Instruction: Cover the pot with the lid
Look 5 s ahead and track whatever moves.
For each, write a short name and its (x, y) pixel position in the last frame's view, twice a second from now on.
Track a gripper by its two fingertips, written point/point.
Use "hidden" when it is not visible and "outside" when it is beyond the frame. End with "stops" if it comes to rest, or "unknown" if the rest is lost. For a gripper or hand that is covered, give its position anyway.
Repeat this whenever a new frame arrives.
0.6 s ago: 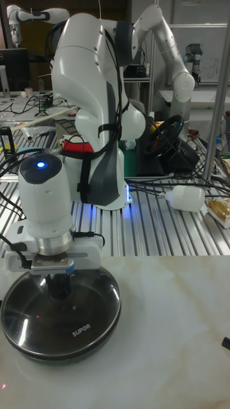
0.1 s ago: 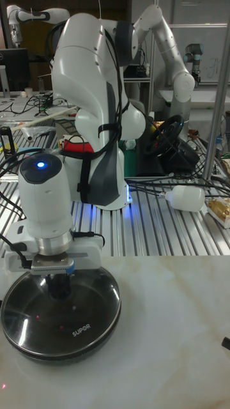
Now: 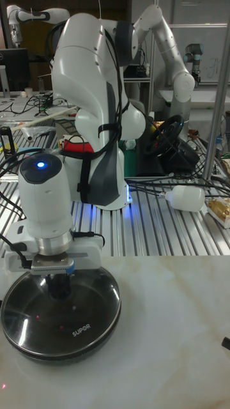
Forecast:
robot gripper: (51, 292)/(68, 291) (51, 292)/(68, 291) (51, 292)/(68, 291) (51, 292)/(68, 291) (51, 292)/(68, 291) (51, 292)/(68, 291) (51, 292)/(68, 291) (51, 292)/(68, 291) (51, 292)/(68, 291) (49, 292)/(70, 291) (46, 292)/(72, 290)

